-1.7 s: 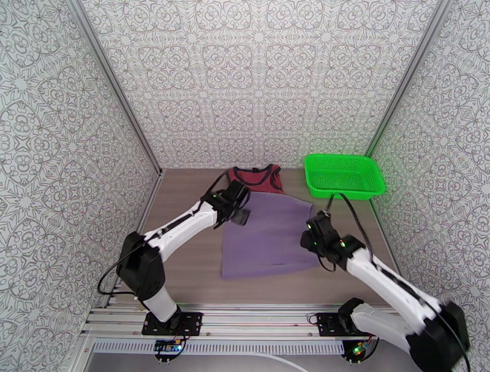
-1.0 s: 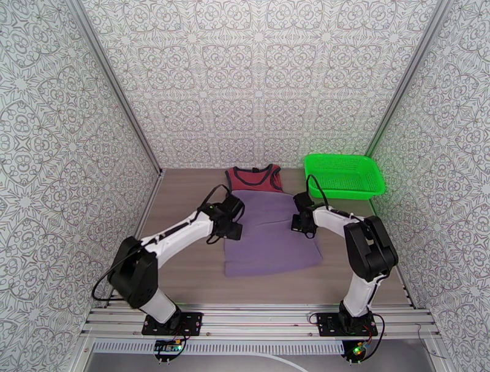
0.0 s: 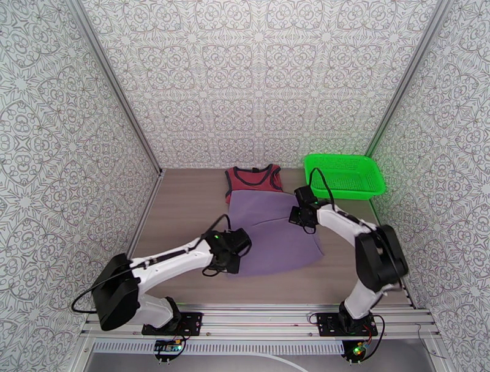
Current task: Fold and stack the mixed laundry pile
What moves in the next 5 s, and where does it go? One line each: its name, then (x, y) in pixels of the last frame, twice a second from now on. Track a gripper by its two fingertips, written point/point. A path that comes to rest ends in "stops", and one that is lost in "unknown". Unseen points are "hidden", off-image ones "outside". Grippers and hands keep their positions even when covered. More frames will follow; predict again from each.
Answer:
left gripper: (237, 269)/(214, 266) (237, 271)/(216, 270) (238, 272)/(217, 273) (237, 271)/(218, 278) (237, 270)/(219, 282) (230, 269)/(215, 283) (225, 268)/(211, 283) (226, 269)/(212, 282) (228, 269)/(214, 282) (228, 266)/(215, 279) (230, 267)/(218, 279)
right gripper: (292, 220)/(309, 224) (272, 223)/(289, 225) (252, 226)/(270, 227) (250, 226)/(267, 227) (248, 226)/(264, 227) (247, 226)/(261, 227) (247, 226)/(259, 227) (246, 226)/(258, 227) (245, 226)/(256, 227) (245, 226)/(254, 228) (244, 226)/(251, 228)

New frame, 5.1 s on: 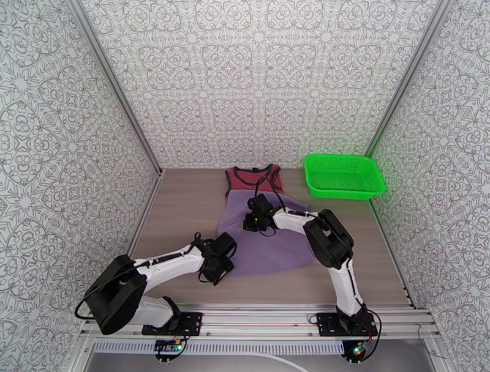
purple garment: (265, 234) (264, 234) (260, 232) (249, 234) (240, 236) (239, 239) (237, 240) (241, 235) (246, 232) stops
left gripper: (230, 267)/(219, 279) (227, 271)/(221, 277) (215, 257)/(213, 260) (200, 249)/(198, 252) (187, 242)/(186, 245) (184, 239)/(183, 242) (183, 229)/(182, 232) (198, 205)/(196, 208) (234, 189)/(232, 192) (239, 189)/(233, 193) (243, 184)/(223, 194)
right gripper: (244, 226)/(250, 228) (243, 226)/(247, 228) (256, 237)/(257, 240) (252, 264)/(255, 267) (250, 286)/(253, 289) (250, 288)/(253, 290) (254, 287)/(257, 289) (266, 273)/(269, 274) (279, 257)/(282, 258) (278, 252)/(284, 252) (277, 249)/(290, 250)

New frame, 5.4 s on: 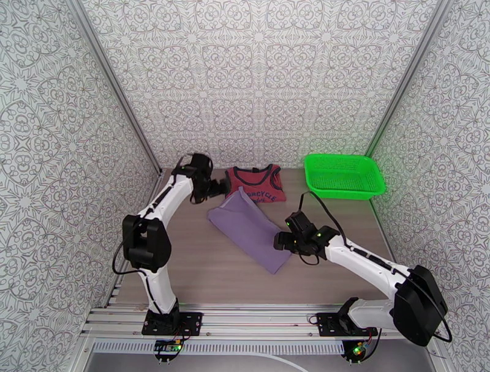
purple garment: (249, 230) (249, 230) (253, 230) (253, 230) (251, 227) (254, 225) (269, 227) (280, 228) (286, 227) stops
left gripper: (228, 186)/(205, 197) (227, 207)/(205, 219) (231, 215)/(210, 225) (234, 224)/(212, 232) (229, 220)/(206, 228) (227, 219)/(203, 225) (264, 223)/(238, 229) (282, 229)/(261, 230) (290, 243)/(271, 240) (292, 240)/(278, 239) (258, 222)/(253, 225)
right gripper: (276, 244)/(296, 250) (276, 251)/(294, 267) (273, 251)/(292, 266) (276, 255)/(293, 264) (274, 251)/(291, 258) (280, 243)/(294, 246) (298, 239)/(309, 238) (309, 234)/(319, 232) (313, 230)/(323, 228) (312, 225)/(321, 223) (309, 219)/(316, 218)

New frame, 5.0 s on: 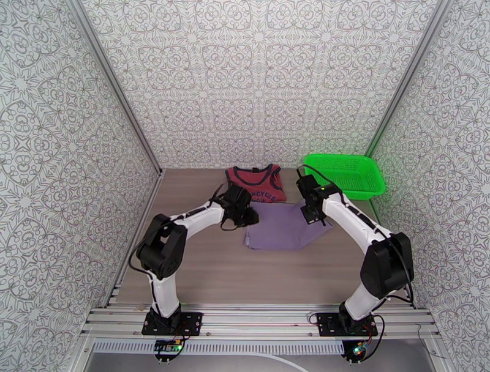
purple garment: (285, 225) (279, 225) (272, 226) (268, 227) (267, 228) (266, 228) (265, 228) (265, 228) (264, 230) (259, 233) (257, 233)
left gripper: (256, 221)/(251, 223) (251, 230)/(248, 231) (252, 230)/(249, 232) (253, 230)/(249, 232) (242, 224)/(235, 226) (238, 225)/(226, 228) (245, 240)/(228, 241) (247, 246)/(228, 247) (238, 243)/(220, 249) (239, 251)/(218, 265) (247, 244)/(230, 268)
right gripper: (309, 219)/(315, 217) (296, 215)/(300, 214) (270, 218)/(274, 219) (254, 221)/(259, 222) (258, 221)/(271, 221) (258, 228)/(276, 229) (268, 229)/(285, 231) (281, 223)/(296, 226) (281, 233)/(291, 239) (272, 243)/(279, 253) (267, 242)/(272, 253)

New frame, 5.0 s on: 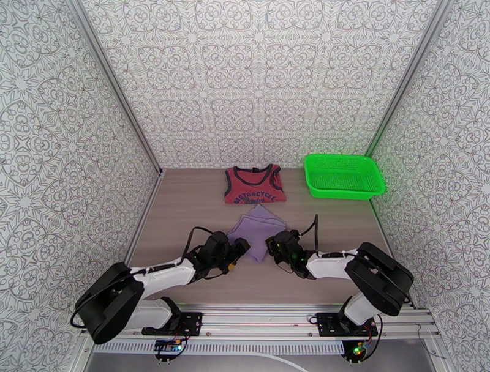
purple garment: (257, 233) (256, 230) (255, 231) (251, 232) (242, 235) (237, 239) (236, 240) (235, 241) (232, 241) (230, 241) (228, 240)
left gripper: (247, 244)/(230, 268) (256, 232)/(245, 258) (252, 242)/(244, 259) (244, 247)/(239, 257) (232, 250)/(226, 256) (225, 252)/(216, 259) (228, 249)/(213, 257) (230, 247)/(211, 255) (229, 244)/(208, 255) (226, 242)/(206, 255) (216, 248)/(207, 255)
right gripper: (267, 242)/(272, 253) (264, 240)/(269, 252) (264, 241)/(268, 252) (261, 238)/(268, 254) (258, 230)/(274, 241) (257, 227)/(277, 226) (252, 232)/(270, 230) (248, 237)/(263, 234) (244, 239)/(259, 236) (240, 240)/(256, 237) (244, 239)/(250, 239)

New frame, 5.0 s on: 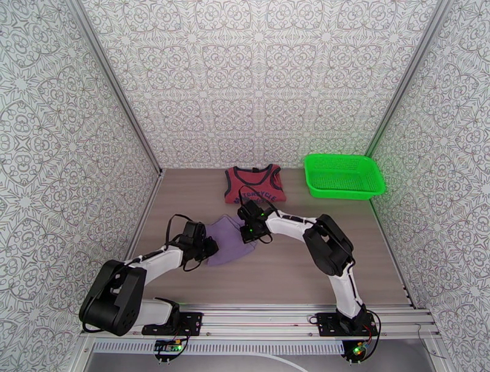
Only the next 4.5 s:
purple garment: (227, 240) (232, 235) (241, 189) (249, 163) (253, 177) (255, 182) stops
left gripper: (216, 249)/(207, 256) (219, 239)/(214, 242) (226, 193)/(222, 195) (235, 167)/(230, 170) (244, 175)/(230, 181) (245, 174)/(228, 183) (242, 160)/(218, 162) (204, 206)/(174, 209) (187, 205)/(152, 210) (189, 224)/(158, 230)
right gripper: (244, 239)/(250, 239) (246, 240)/(250, 240) (257, 196)/(261, 196) (265, 170)/(269, 170) (268, 181)/(273, 181) (266, 182)/(280, 183) (274, 169)/(299, 170) (298, 209)/(327, 208) (313, 219)/(346, 220) (325, 219)/(356, 224)

